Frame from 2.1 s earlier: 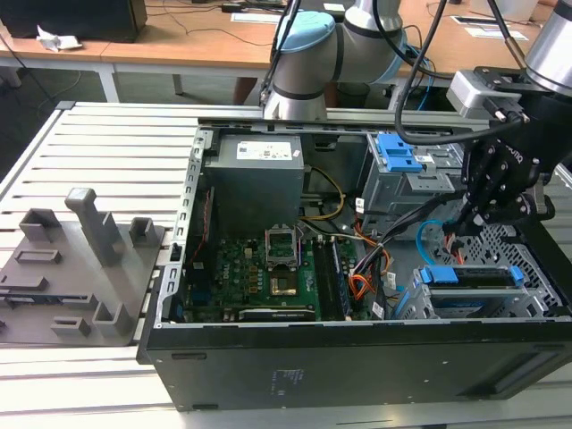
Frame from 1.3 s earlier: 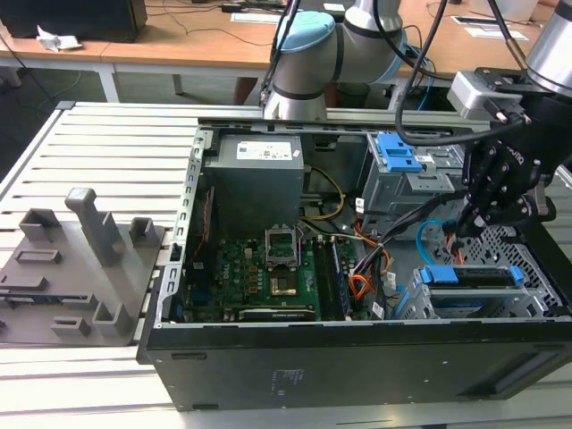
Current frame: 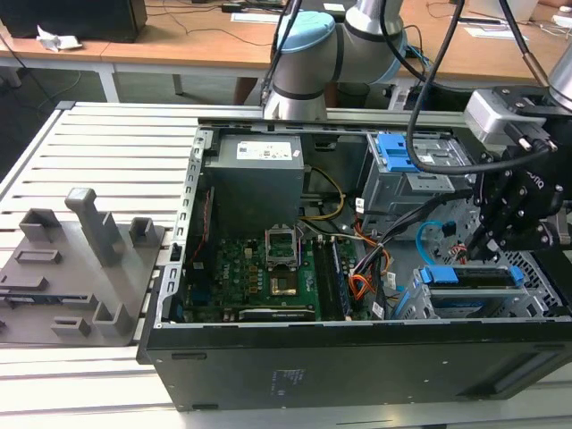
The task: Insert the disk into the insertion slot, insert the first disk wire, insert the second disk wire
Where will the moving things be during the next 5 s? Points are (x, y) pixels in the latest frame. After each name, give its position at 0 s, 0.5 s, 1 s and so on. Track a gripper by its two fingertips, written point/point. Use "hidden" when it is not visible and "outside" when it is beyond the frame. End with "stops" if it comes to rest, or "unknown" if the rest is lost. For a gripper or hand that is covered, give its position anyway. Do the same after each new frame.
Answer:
gripper: (477, 244)/(481, 250) (480, 250)/(484, 255) (483, 254)/(486, 259) (485, 258)/(489, 264) (491, 258)/(494, 264) (491, 258)/(494, 264) (491, 257)/(494, 263) (491, 259)/(494, 265) stops

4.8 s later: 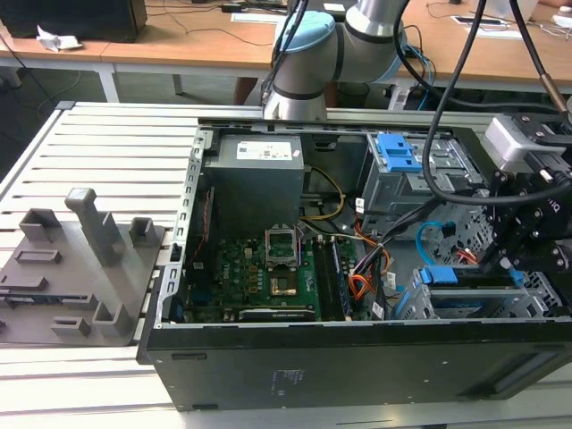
gripper: (490, 262)/(493, 268) (491, 255)/(497, 267) (504, 240)/(507, 245) (508, 238)/(508, 238) (494, 239)/(494, 239) (489, 239)/(489, 239) (489, 239)/(489, 239) (489, 239)/(489, 239) (485, 234)/(492, 245) (482, 228)/(494, 247) (474, 214)/(485, 232)

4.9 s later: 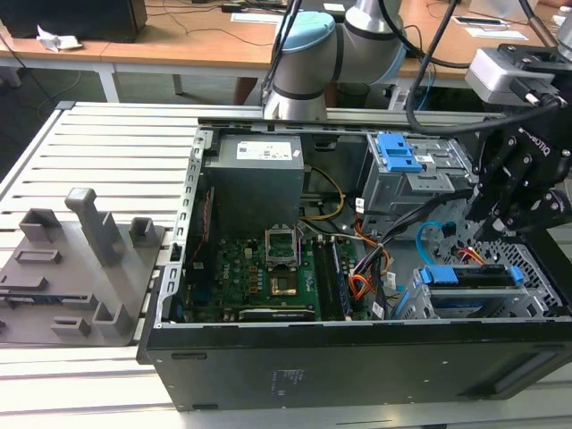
blue SATA data wire: (432, 238) (432, 238) (432, 238) (432, 238) (432, 238) (432, 238) (432, 238) (432, 239) (432, 240) (436, 245) (439, 249)
gripper: (475, 216)/(486, 234) (472, 210)/(482, 228) (471, 211)/(485, 229) (466, 211)/(480, 229) (446, 216)/(460, 233) (443, 221)/(456, 238) (441, 224)/(454, 242) (446, 231)/(449, 235) (447, 234)/(450, 238) (454, 247)/(457, 251) (460, 256)/(464, 261)

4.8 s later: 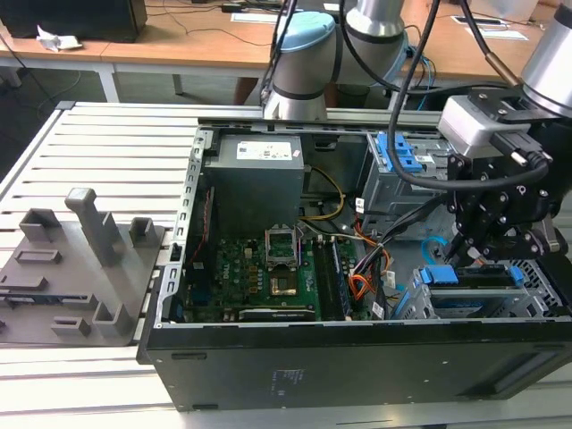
blue SATA data wire: (438, 248) (440, 249) (443, 249) (445, 249) (447, 249) (448, 248) (449, 247) (450, 247) stops
gripper: (458, 254)/(461, 259) (466, 256)/(470, 261) (471, 257)/(474, 262) (471, 257)/(474, 262) (470, 257)/(474, 261) (470, 256)/(472, 261) (469, 256)/(471, 260) (469, 255)/(471, 260) (470, 255)/(472, 260) (474, 258)/(476, 263) (475, 258)/(477, 263)

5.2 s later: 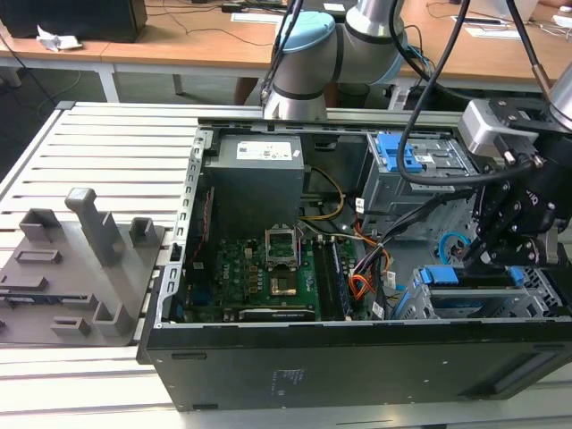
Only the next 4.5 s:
gripper: (475, 258)/(476, 263) (475, 260)/(477, 264) (474, 263)/(476, 268) (473, 260)/(477, 271) (482, 247)/(486, 258) (487, 243)/(489, 247) (490, 241)/(490, 242) (484, 241)/(485, 242) (471, 242)/(471, 242) (468, 242)/(468, 242)

